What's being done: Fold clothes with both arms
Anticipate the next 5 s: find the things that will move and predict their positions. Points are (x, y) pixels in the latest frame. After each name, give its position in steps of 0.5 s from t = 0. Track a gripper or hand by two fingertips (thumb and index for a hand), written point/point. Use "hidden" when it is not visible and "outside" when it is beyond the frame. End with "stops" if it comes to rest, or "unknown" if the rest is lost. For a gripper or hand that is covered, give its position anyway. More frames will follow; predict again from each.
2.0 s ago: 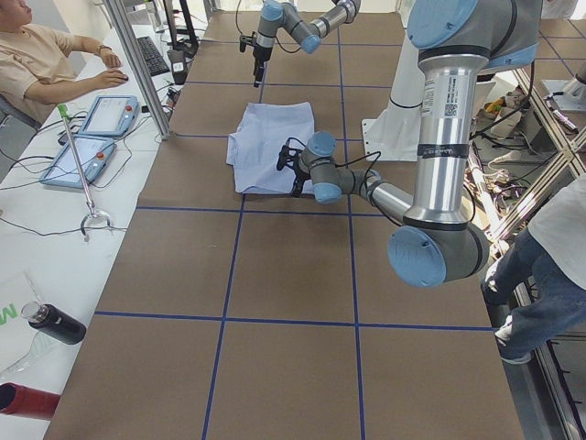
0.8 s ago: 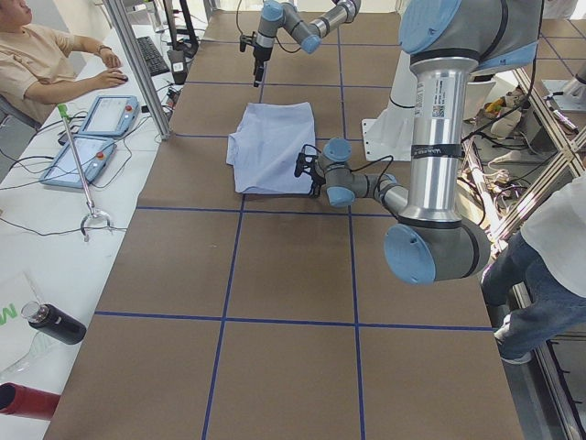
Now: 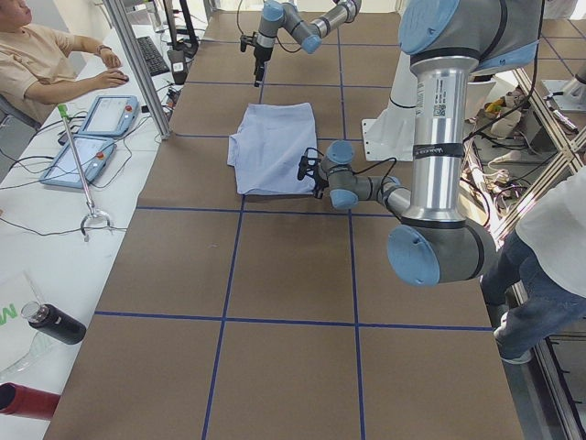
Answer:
light blue shirt: (274, 149) (263, 153) (253, 157) (244, 159) (240, 158) stops
robot's left gripper: (314, 192)/(314, 192) (286, 203)/(287, 203) (221, 207)/(222, 207) (182, 177)/(182, 177) (176, 170)/(178, 166) (198, 166)/(208, 149) (219, 168)/(229, 150) (222, 172)/(232, 153) stops
robot's right gripper: (256, 88)/(256, 77) (256, 88)/(256, 77) (256, 88)/(256, 78) (257, 86)/(257, 76) (259, 89)/(259, 79) (265, 104)/(270, 95) (285, 117)/(295, 109) (294, 128)/(304, 122) (294, 134)/(302, 128) (295, 138)/(301, 132) (297, 140)/(303, 134)

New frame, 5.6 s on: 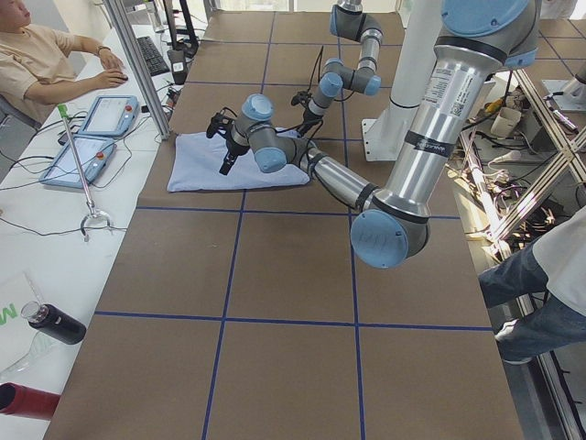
light blue shirt: (239, 160) (240, 159) (240, 157) (241, 155) (243, 154) (244, 154) (244, 154) (244, 153) (273, 145) (291, 140) (290, 144)
human hand on the left: (120, 72)/(128, 78) (120, 72)/(128, 78) (119, 72)/(128, 77) (118, 71)/(126, 76) (113, 68)/(122, 72) (84, 50)/(91, 49) (54, 31)/(57, 24) (19, 19)/(17, 6) (34, 12)/(32, 2) (27, 14)/(27, 2) (25, 16)/(26, 4)
human hand on the right: (112, 68)/(120, 69) (112, 68)/(120, 69) (112, 68)/(120, 69) (110, 67)/(118, 68) (106, 64)/(112, 66) (82, 52)/(81, 51) (57, 38)/(48, 35) (36, 31)/(28, 25) (39, 17)/(31, 9) (40, 24)/(32, 18) (38, 25)/(31, 18)
robot's left gripper: (222, 173)/(232, 154) (223, 174)/(233, 155) (250, 178)/(254, 158) (289, 174)/(286, 153) (306, 171)/(301, 155) (312, 172)/(307, 156) (311, 169)/(308, 159) (310, 158)/(310, 158) (331, 120)/(331, 120) (347, 104)/(347, 104) (326, 117)/(325, 117)
robot's right gripper: (298, 140)/(300, 138) (298, 137)/(298, 137) (296, 125)/(296, 125) (294, 119)/(294, 119) (294, 118)/(295, 118) (295, 118)/(295, 118) (295, 118)/(295, 117) (295, 116)/(295, 116) (314, 97)/(314, 97) (327, 86)/(328, 85) (307, 94)/(307, 94)

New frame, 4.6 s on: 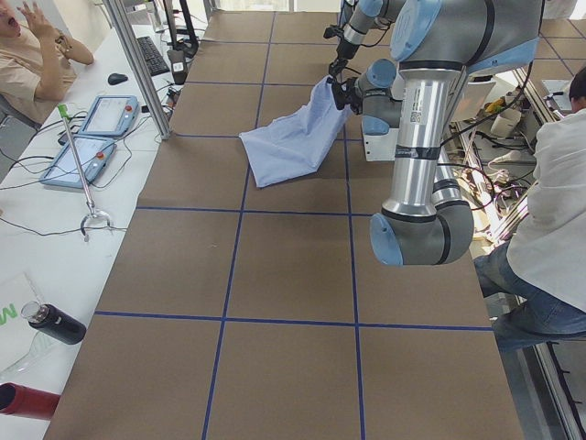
light blue shirt: (295, 139) (288, 145) (281, 151) (278, 154) (276, 155) (275, 156) (272, 155) stops
human hand on the left: (24, 15)/(24, 2) (25, 16)/(27, 4) (26, 18)/(31, 7) (23, 20)/(27, 11) (17, 24)/(19, 16) (11, 28)/(11, 20) (13, 28)/(17, 21) (15, 29)/(22, 22) (17, 32)/(25, 25) (17, 38)/(25, 32) (18, 44)/(25, 39)
human hand on the right: (39, 27)/(32, 21) (38, 24)/(31, 17) (36, 21)/(30, 14) (32, 21)/(26, 14) (27, 26)/(21, 18) (23, 30)/(16, 22) (26, 31)/(18, 23) (29, 33)/(21, 25) (31, 35)/(25, 29) (35, 38)/(33, 37) (38, 41)/(42, 46)
robot's left gripper: (345, 108)/(345, 107) (317, 120)/(317, 120) (285, 130)/(285, 130) (261, 149)/(261, 149) (251, 165)/(251, 165) (248, 172)/(248, 172) (248, 172)/(248, 172) (252, 174)/(252, 159) (259, 171)/(263, 152) (249, 200)/(260, 182) (243, 262)/(261, 240)
robot's right gripper: (325, 88)/(325, 87) (299, 97)/(299, 97) (274, 106)/(274, 106) (253, 121)/(254, 120) (247, 126)/(247, 125) (245, 131)/(245, 131) (245, 134)/(245, 134) (238, 131)/(240, 128) (233, 101)/(238, 88) (251, 54)/(251, 42) (275, 19)/(271, 9)

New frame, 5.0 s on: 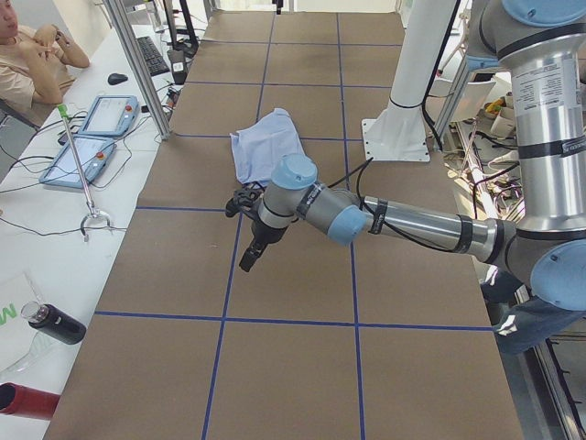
human hand on the left: (18, 45)/(25, 39) (17, 42)/(27, 37) (19, 39)/(28, 33) (20, 37)/(29, 30) (21, 34)/(29, 26) (19, 31)/(24, 20) (23, 29)/(26, 18) (23, 28)/(24, 17) (20, 28)/(21, 17) stops
human hand on the right: (38, 41)/(42, 47) (39, 40)/(43, 45) (37, 36)/(37, 38) (34, 32)/(31, 31) (31, 28)/(25, 24) (32, 26)/(25, 22) (29, 24)/(21, 19) stops
robot's left gripper: (244, 267)/(262, 244) (257, 307)/(268, 277) (272, 317)/(279, 283) (285, 328)/(288, 293) (288, 329)/(290, 295) (286, 326)/(289, 292) (285, 318)/(290, 286) stops
robot's right gripper: (277, 18)/(273, 8) (302, 12)/(298, 3) (307, 13)/(304, 4) stops

